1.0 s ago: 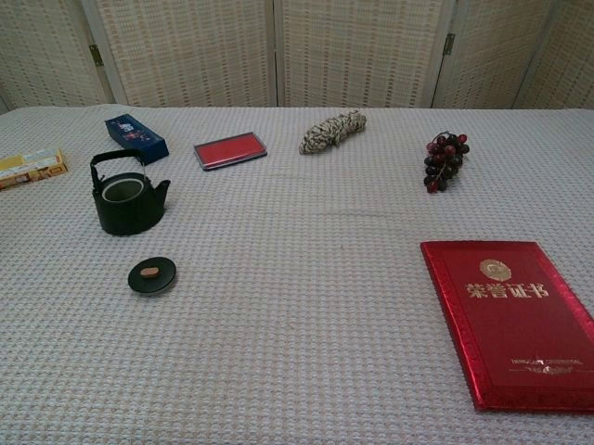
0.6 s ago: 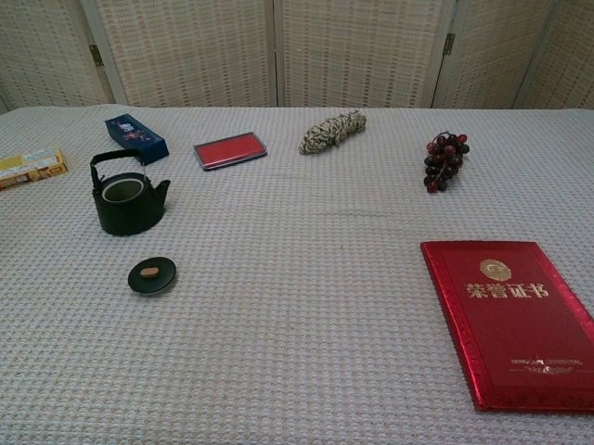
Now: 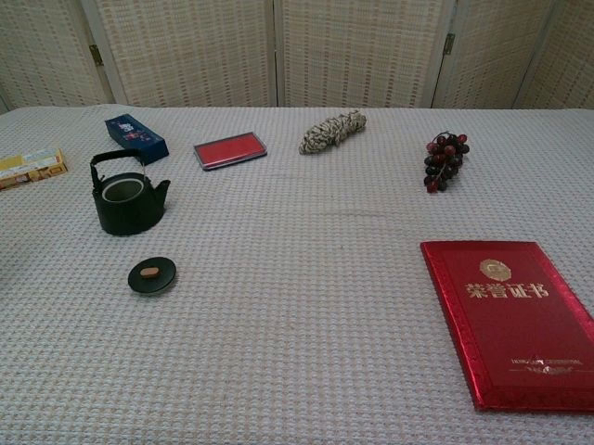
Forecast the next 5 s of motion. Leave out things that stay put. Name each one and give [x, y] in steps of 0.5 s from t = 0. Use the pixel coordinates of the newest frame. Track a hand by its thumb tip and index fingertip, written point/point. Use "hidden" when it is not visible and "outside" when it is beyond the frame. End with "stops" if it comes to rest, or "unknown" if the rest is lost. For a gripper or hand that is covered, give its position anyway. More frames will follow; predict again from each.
dark round teapot lid with wooden knob: [152, 275] [152, 275] [152, 275] [152, 275] [152, 275] [152, 275] [146, 278] [133, 237] [120, 191] [115, 179] [117, 180]
left robot hand: outside [32, 261]/[65, 231] [81, 272]/[109, 246] [103, 290]/[142, 255] [113, 288]/[160, 247] [119, 295]/[166, 253] [121, 296]/[160, 260] [114, 257]/[152, 218] [101, 207]/[131, 173] [97, 194]/[122, 162] [98, 193]/[121, 165]

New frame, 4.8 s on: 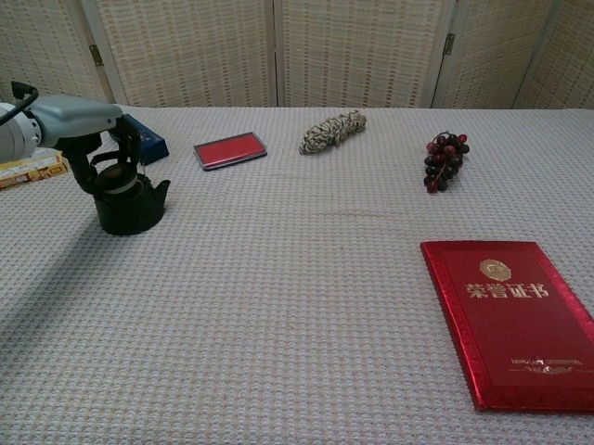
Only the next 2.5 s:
dark round teapot lid with wooden knob: [117, 179] [116, 183] [119, 185] [119, 186] stops
left robot hand: [98, 192]/[122, 162] [98, 196]/[119, 169] [96, 196]/[124, 166] [87, 201]/[117, 162] [83, 209]/[115, 169] [84, 220]/[115, 178]

